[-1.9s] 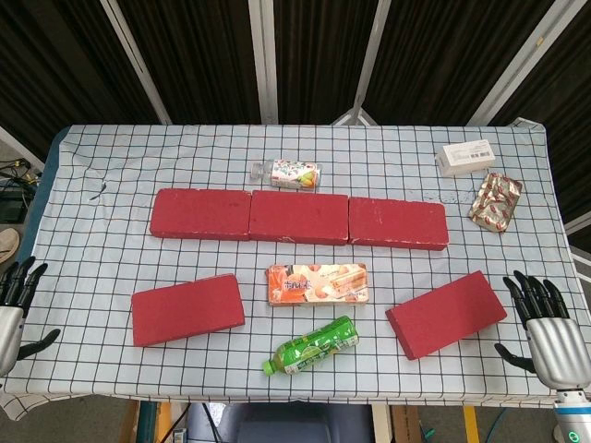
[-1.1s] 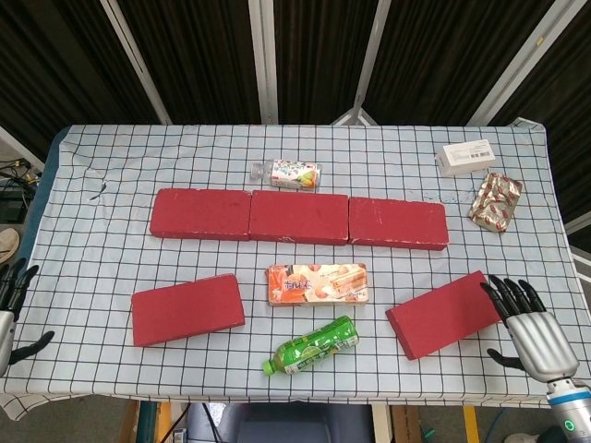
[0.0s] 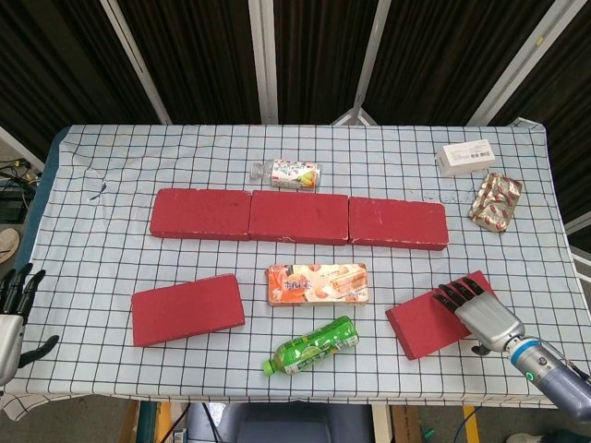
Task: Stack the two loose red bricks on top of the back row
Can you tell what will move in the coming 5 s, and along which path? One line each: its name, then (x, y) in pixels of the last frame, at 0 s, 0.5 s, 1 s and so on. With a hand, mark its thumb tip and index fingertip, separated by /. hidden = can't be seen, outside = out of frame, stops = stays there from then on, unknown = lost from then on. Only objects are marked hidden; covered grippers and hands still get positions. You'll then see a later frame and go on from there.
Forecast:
red brick: (446, 315) (446, 315) (446, 314) (445, 313) (445, 313) (450, 285) (409, 252) (376, 221) (367, 202) (363, 208) (359, 210)
left hand: (57, 337)/(44, 271) (56, 336)/(42, 269) (56, 336)/(43, 269) (59, 337)/(47, 271) (61, 337)/(49, 271) (59, 334)/(47, 269) (55, 327)/(42, 261) (47, 321)/(29, 256) (43, 318)/(23, 253) stops
right hand: (473, 349)/(434, 295) (461, 344)/(418, 293) (457, 343)/(415, 293) (457, 342)/(413, 292) (457, 341)/(415, 293) (458, 316)/(419, 259) (410, 278)/(385, 221) (362, 248)/(353, 190) (353, 228)/(344, 170) (350, 233)/(342, 176) (346, 234)/(339, 179)

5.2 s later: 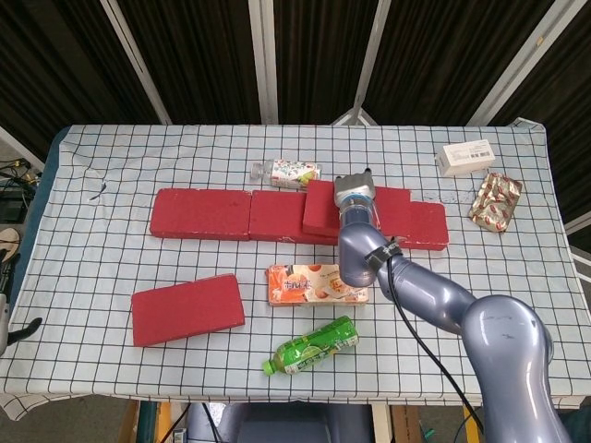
red brick: (356, 210) (349, 212) (346, 212) (346, 212) (342, 211) stops
left hand: (41, 319)/(18, 254) (39, 318)/(14, 254) (38, 318)/(13, 254) (38, 318)/(13, 254) (38, 318)/(13, 254) (38, 318)/(13, 254) (38, 319)/(13, 254) (38, 318)/(14, 253) (48, 316)/(27, 251) (84, 320)/(68, 258) (125, 326)/(118, 261)
right hand: (344, 234)/(337, 179) (337, 236)/(330, 181) (334, 236)/(327, 182) (334, 236)/(326, 182) (331, 235)/(324, 180) (332, 233)/(324, 177) (332, 230)/(321, 177) (351, 218)/(339, 161) (403, 218)/(397, 151) (481, 276)/(489, 206) (491, 336)/(501, 266)

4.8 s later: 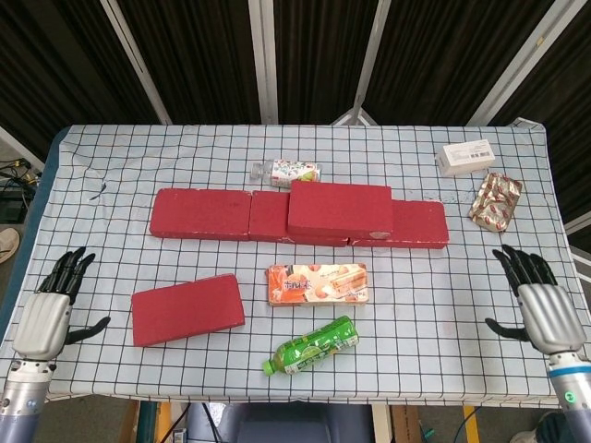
red brick: (187, 310) (187, 310) (187, 310) (187, 310) (187, 310) (187, 310) (186, 310) (184, 310) (181, 296) (189, 256) (202, 190)
left hand: (109, 318)/(94, 255) (143, 335)/(146, 268) (157, 345)/(168, 277) (168, 339)/(175, 275) (173, 342)/(180, 279) (185, 341)/(194, 279) (186, 339)/(193, 278) (184, 338)/(190, 277) (180, 325)/(186, 267) (185, 285)/(193, 225) (197, 218)/(217, 158)
right hand: (487, 320)/(493, 251) (497, 353)/(510, 284) (500, 353)/(515, 284) (501, 346)/(515, 277) (497, 346)/(509, 279) (501, 345)/(514, 277) (501, 345)/(515, 277) (501, 345)/(515, 277) (501, 344)/(515, 276) (500, 343)/(514, 277) (506, 338)/(521, 275)

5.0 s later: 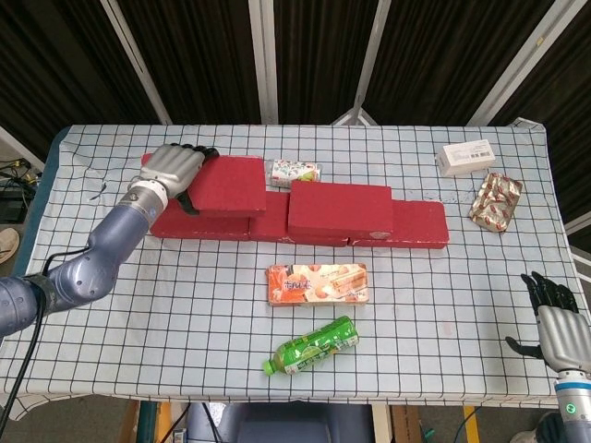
red brick: (203, 186) (214, 184) (214, 192) (222, 197) (229, 203) (232, 204) (235, 206) (238, 206) stops
left hand: (198, 213)/(219, 154) (208, 209)/(229, 155) (207, 216)/(227, 164) (214, 220)/(234, 171) (221, 223)/(241, 175) (223, 224)/(244, 176) (227, 226)/(248, 179) (230, 227)/(251, 180) stops
right hand: (506, 338)/(522, 275) (507, 336)/(524, 273) (509, 330)/(527, 268) (510, 325)/(528, 262) stops

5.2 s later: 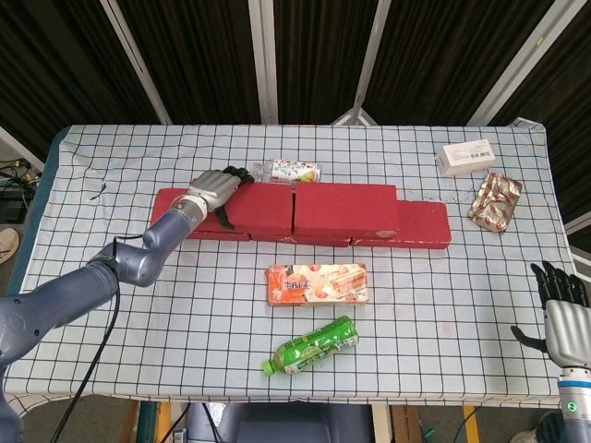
left hand: (233, 228)/(253, 181) (228, 225)/(249, 175) (194, 229)/(210, 183) (147, 233)/(154, 194) (153, 238)/(161, 200) (165, 243)/(174, 203) (177, 246)/(184, 205) (179, 245)/(186, 204) (181, 245)/(188, 203) (184, 245)/(190, 202) (187, 244)/(194, 203)

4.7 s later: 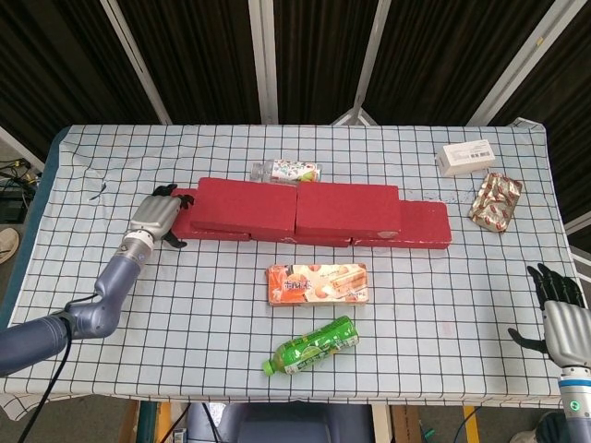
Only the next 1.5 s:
left hand: (186, 244)/(193, 202) (187, 245)/(195, 203) (163, 239)/(170, 191) (96, 284)/(90, 232)
right hand: (509, 330)/(528, 268) (510, 330)/(529, 268) (508, 330)/(527, 268) (501, 331)/(513, 268)

